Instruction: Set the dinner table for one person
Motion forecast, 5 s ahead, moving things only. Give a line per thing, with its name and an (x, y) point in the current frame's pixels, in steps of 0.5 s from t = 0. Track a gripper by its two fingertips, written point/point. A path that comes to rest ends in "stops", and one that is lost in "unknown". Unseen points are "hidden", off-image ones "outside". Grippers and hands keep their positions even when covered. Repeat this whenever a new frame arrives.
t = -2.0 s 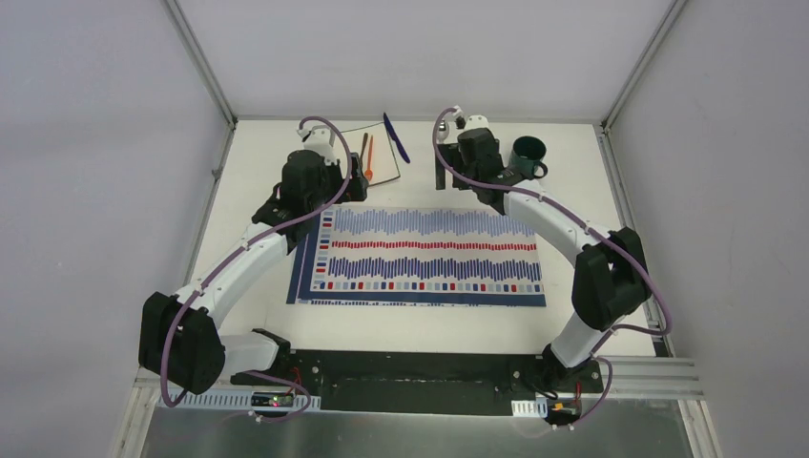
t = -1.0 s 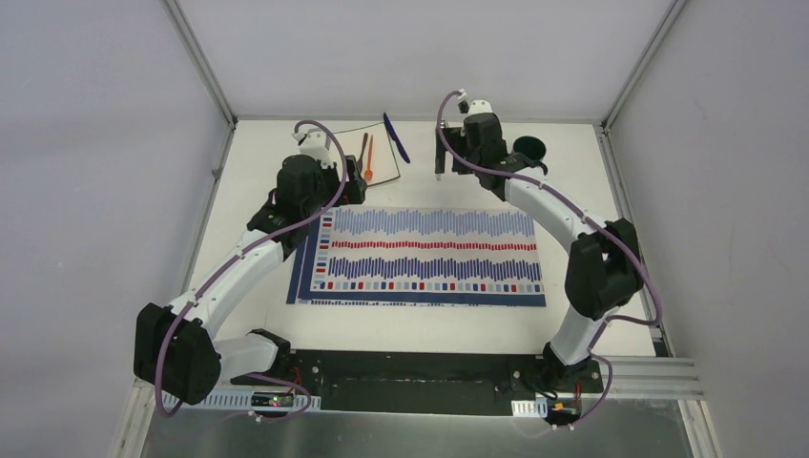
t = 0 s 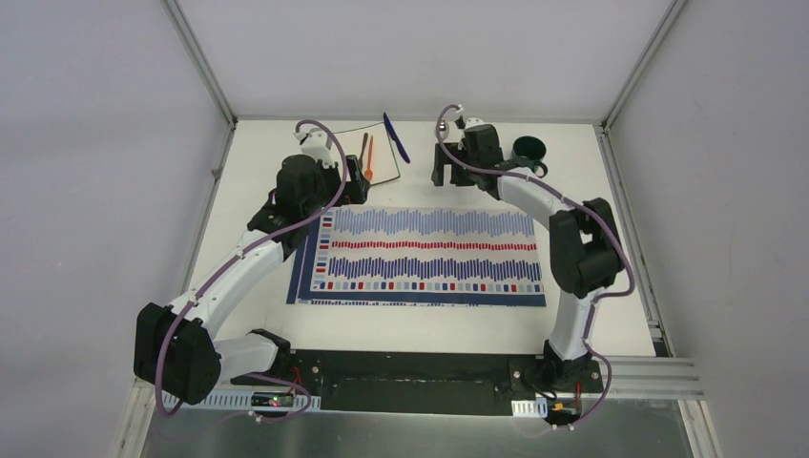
robot's left gripper: (340, 183)/(372, 178) (333, 190)/(365, 181) (329, 169)/(355, 157) (333, 173)/(359, 161) (335, 174)/(361, 163) (336, 174)/(361, 162) (337, 177)/(362, 166) (337, 177)/(362, 165) (328, 178)/(354, 166) (312, 183)/(334, 167) (326, 168)/(339, 150)
robot's right gripper: (433, 176)/(463, 176) (431, 165)/(463, 161) (415, 142)/(443, 137) (413, 148)/(435, 147) (407, 163)/(427, 163) (403, 168)/(422, 166) (409, 182)/(431, 180) (408, 192)/(430, 193) (391, 183)/(408, 189) stops

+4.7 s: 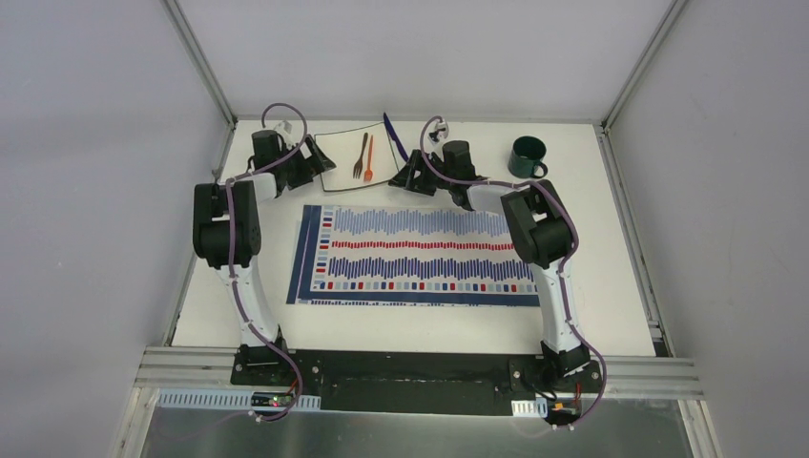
robot's left gripper: (318, 176)/(336, 159) (327, 167)/(340, 148) (326, 168)/(339, 149) (325, 168)/(338, 149) (323, 169)/(336, 149) (325, 168)/(335, 153) (327, 166)/(332, 160) (330, 166)/(330, 166) (330, 167)/(330, 167) (330, 171)/(331, 171) (334, 178)/(334, 177)
robot's right gripper: (390, 182)/(404, 186) (390, 179)/(402, 183) (386, 171)/(396, 176) (385, 170)/(395, 174) (385, 170)/(394, 175) (385, 171)/(393, 175) (388, 163)/(395, 167) (395, 166)/(395, 166) (395, 167)/(395, 167) (392, 172)/(392, 173) (395, 181)/(396, 181)

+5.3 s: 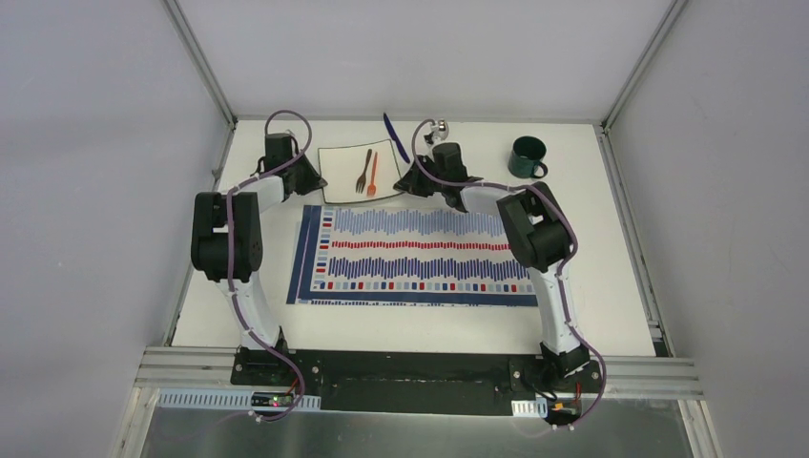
white square plate: (360, 172) (367, 182) (421, 210) stops
dark brown fork: (364, 172) (372, 183) (443, 203) (441, 212) (450, 216) stops
orange plastic fork: (373, 175) (379, 188) (438, 218) (462, 224) (472, 223) stops
blue and red patterned placemat: (418, 256) (418, 256) (451, 278) stops
robot's left gripper: (335, 179)/(335, 179) (340, 184)/(340, 184) (389, 210)/(389, 210) (392, 216)/(394, 215) (376, 211)/(395, 204) (379, 201)/(397, 194) (368, 203)/(383, 193) (374, 199)/(387, 190) (376, 189)/(389, 181) (385, 200)/(396, 192) (388, 200)/(398, 193)
robot's right gripper: (394, 188)/(395, 188) (396, 208)/(397, 208) (367, 227)/(367, 227) (370, 240)/(370, 240) (382, 227)/(385, 227) (440, 178)/(449, 180) (462, 185)/(472, 188) (460, 194)/(470, 198) (457, 194)/(466, 198) stops

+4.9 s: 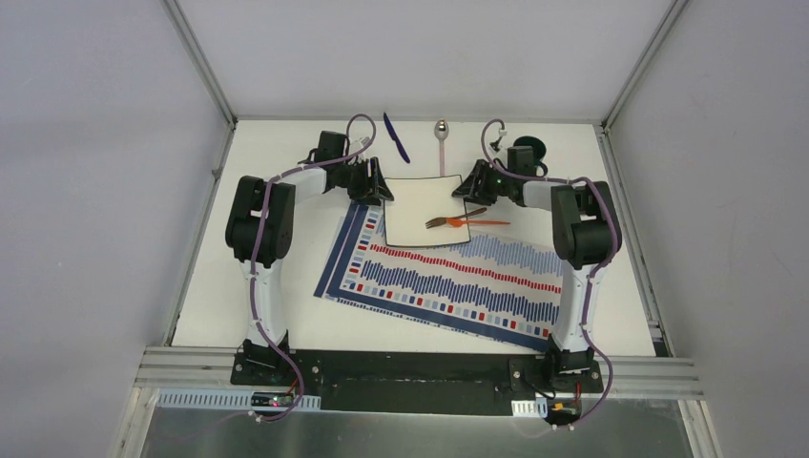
dark brown fork: (455, 218) (455, 218) (455, 218) (455, 218) (455, 218) (455, 218) (437, 215) (419, 213) (403, 212) (401, 216) (399, 220)
robot's right gripper: (453, 193)/(461, 197) (449, 197)/(454, 199) (450, 198)/(454, 200) (450, 198)/(454, 200) (450, 198)/(453, 200) (449, 197)/(452, 199) (444, 195)/(450, 198) (443, 184)/(443, 184) (443, 188)/(443, 188) (442, 194)/(442, 194) (439, 201)/(439, 201)

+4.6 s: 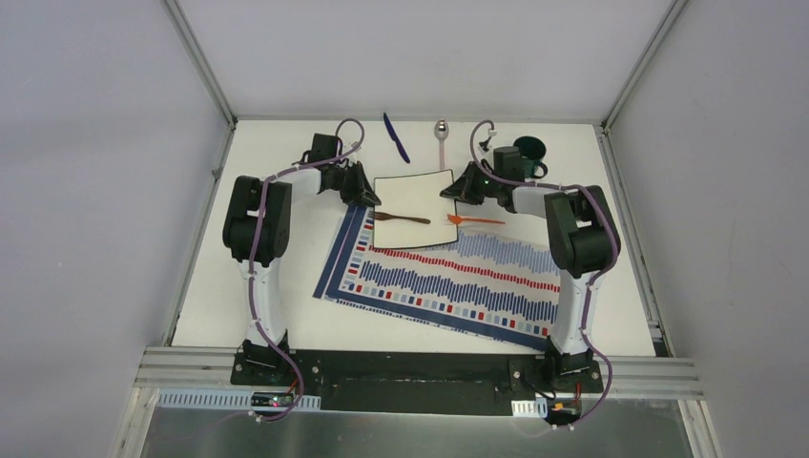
white square plate: (415, 210) (412, 214) (410, 218) (404, 222) (398, 221) (395, 209) (386, 204) stops
dark brown fork: (401, 218) (398, 221) (396, 224) (390, 226) (383, 221) (381, 204) (378, 171) hidden hidden hidden hidden
orange plastic fork: (475, 220) (479, 226) (483, 231) (478, 232) (472, 232) (468, 234) (440, 241) (423, 249) stops
blue and red patterned placemat: (451, 278) (449, 278) (447, 278) (443, 279) (436, 279) (428, 277) (408, 289) (401, 298) stops
robot's left gripper: (389, 198)/(389, 198) (386, 202)/(386, 202) (386, 203)/(386, 203) (384, 204)/(385, 204) (382, 201)/(382, 201) (393, 175)/(393, 175) (427, 198)/(427, 198) (426, 209)/(426, 209) (415, 200)/(430, 184) (417, 209)/(435, 195) (411, 197)/(432, 185)
robot's right gripper: (441, 196)/(442, 197) (438, 202)/(439, 202) (437, 206)/(438, 207) (433, 216)/(436, 217) (426, 223)/(431, 225) (422, 228)/(427, 231) (388, 262)/(388, 262) (387, 262)/(390, 262) (387, 233)/(400, 233) (418, 226)/(432, 229) (425, 223)/(440, 227)

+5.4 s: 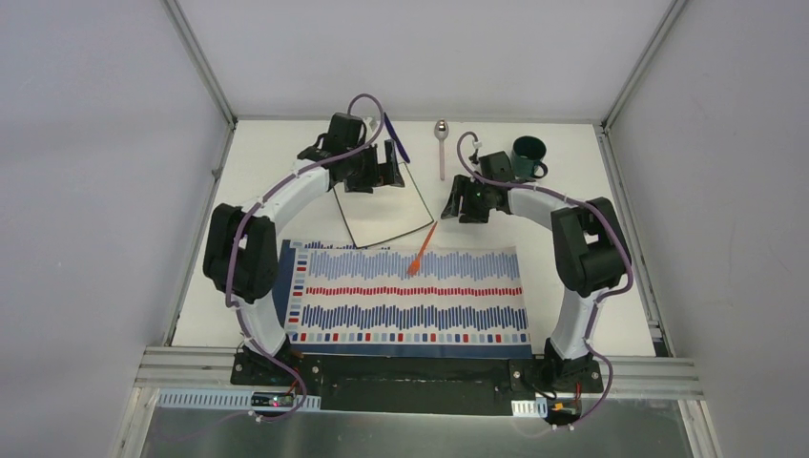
robot's left gripper: (381, 190)/(409, 180) (345, 214)/(377, 203) (335, 223)/(367, 212) (328, 228)/(361, 217) (328, 215)/(360, 205) (327, 212)/(359, 201) stops
robot's right gripper: (443, 216)/(460, 220) (447, 220)/(463, 225) (446, 211)/(463, 216) (453, 217)/(471, 220) (442, 208)/(459, 211) (437, 213)/(451, 215) (417, 247)/(433, 243) (425, 253)/(442, 247) (423, 249)/(440, 242) (424, 249)/(441, 242) (406, 242)/(423, 236)

